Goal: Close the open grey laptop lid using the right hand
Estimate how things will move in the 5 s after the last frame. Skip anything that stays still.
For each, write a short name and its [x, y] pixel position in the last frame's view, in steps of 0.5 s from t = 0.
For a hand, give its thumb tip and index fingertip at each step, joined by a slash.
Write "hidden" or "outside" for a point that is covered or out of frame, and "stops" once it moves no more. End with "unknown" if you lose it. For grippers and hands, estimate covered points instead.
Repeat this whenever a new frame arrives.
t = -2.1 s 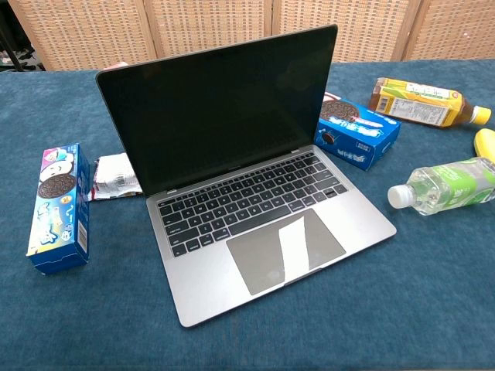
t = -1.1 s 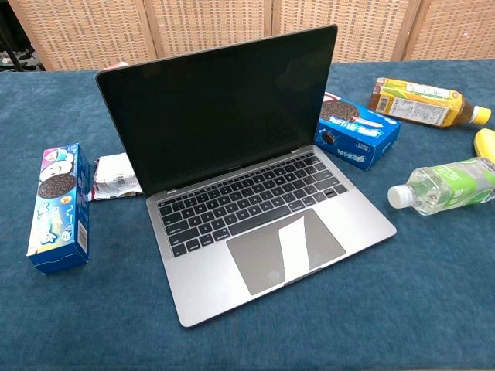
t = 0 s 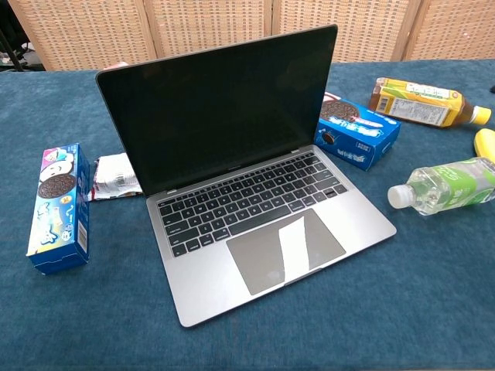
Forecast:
grey laptop: [240, 169] [240, 169] [240, 169] [240, 169] [240, 169] [241, 170] [242, 171] [244, 173] [247, 177] [251, 185] [254, 196]
black and white robot hand: [491, 90]/[476, 0] [407, 88]/[377, 0] [340, 90]/[299, 6] [286, 98]/[237, 16] [263, 100]/[215, 26] [261, 101]/[217, 35] [272, 106]/[229, 42] [296, 106]/[253, 43] [321, 110]/[275, 47] [341, 127]/[292, 60] [360, 151]/[309, 84]

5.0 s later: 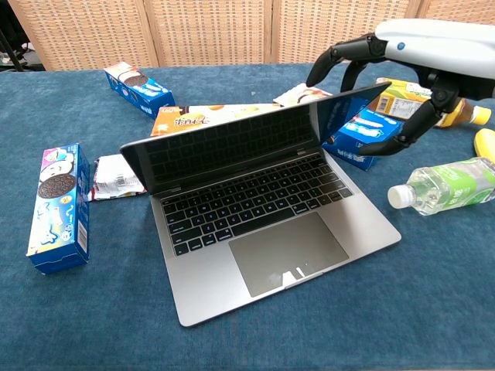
grey laptop: [254, 196] [256, 203] [259, 214] [262, 220] [263, 223] [263, 225] [264, 226] [265, 227] stops
black and white robot hand: [360, 151]/[309, 84] [379, 160]/[327, 93] [398, 178]/[349, 110] [412, 192]/[365, 122] [419, 205]/[372, 132] [416, 220]/[368, 143] [410, 235]/[361, 157] [409, 252]/[360, 172] [407, 279]/[360, 198] [400, 304]/[354, 221] [395, 320]/[348, 236]

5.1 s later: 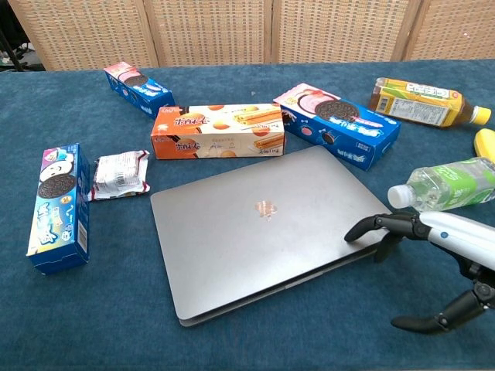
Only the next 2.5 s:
black and white robot hand: [394, 322]/[347, 239] [393, 335]/[347, 251] [389, 291]/[338, 206] [403, 203]/[355, 126] [477, 37]/[452, 0] outside

